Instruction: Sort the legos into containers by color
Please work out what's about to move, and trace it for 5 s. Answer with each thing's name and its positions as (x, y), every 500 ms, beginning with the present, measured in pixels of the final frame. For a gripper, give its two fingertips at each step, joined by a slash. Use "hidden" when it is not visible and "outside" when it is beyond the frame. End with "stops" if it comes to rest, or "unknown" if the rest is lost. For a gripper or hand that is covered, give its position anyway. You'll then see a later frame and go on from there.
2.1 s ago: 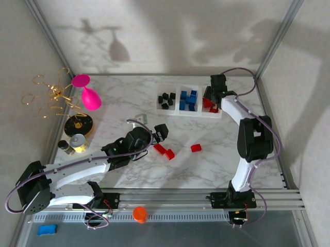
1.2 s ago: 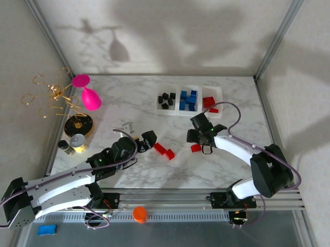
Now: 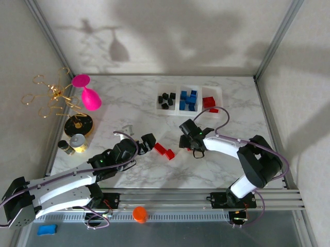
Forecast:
red lego brick: (192, 147) hidden hidden hidden (207, 104) hidden (207, 104) (207, 104) (207, 104) (207, 104) hidden
robot's left gripper: (137, 140)/(152, 135) (137, 141)/(152, 136) (138, 139)/(153, 134) (145, 132)/(160, 127) (148, 128)/(164, 123) (147, 127)/(162, 122) (135, 132)/(151, 127) (130, 139)/(145, 133) (128, 140)/(144, 134) (129, 140)/(144, 133) (134, 134)/(150, 128)
robot's right gripper: (184, 144)/(197, 146) (185, 147)/(196, 147) (187, 146)/(195, 146) (203, 110)/(211, 113) (207, 96)/(216, 99) (203, 97)/(214, 101) (178, 133)/(190, 132) (165, 157)/(176, 151) (167, 157)/(174, 154) (169, 149)/(174, 148) (194, 111)/(200, 112)

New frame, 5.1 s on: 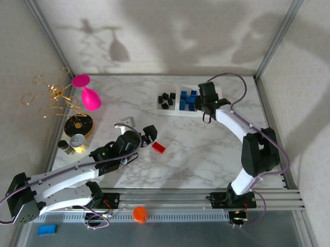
robot's left gripper: (136, 132)/(152, 127) (140, 130)/(156, 124) (139, 128)/(154, 123) (132, 133)/(147, 128) (125, 139)/(140, 133) (123, 141)/(138, 134) (122, 140)/(137, 133) (122, 140)/(138, 133) (127, 137)/(143, 130) (136, 131)/(152, 125) (141, 128)/(158, 123)
robot's right gripper: (199, 102)/(204, 103) (206, 94)/(212, 96) (201, 92)/(211, 95) (179, 120)/(192, 119) (163, 146)/(175, 140) (155, 151)/(165, 144) (154, 151)/(162, 145) (157, 149)/(161, 146) (173, 125)/(178, 124) (200, 100)/(205, 101) (208, 95)/(214, 96)

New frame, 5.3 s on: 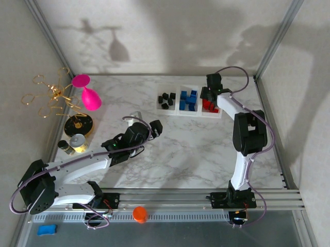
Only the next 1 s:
robot's left gripper: (141, 128)/(157, 122) (104, 117)/(122, 108) (79, 131)/(97, 121)
robot's right gripper: (206, 94)/(216, 96) (231, 104)/(248, 112) (231, 120)/(248, 127)

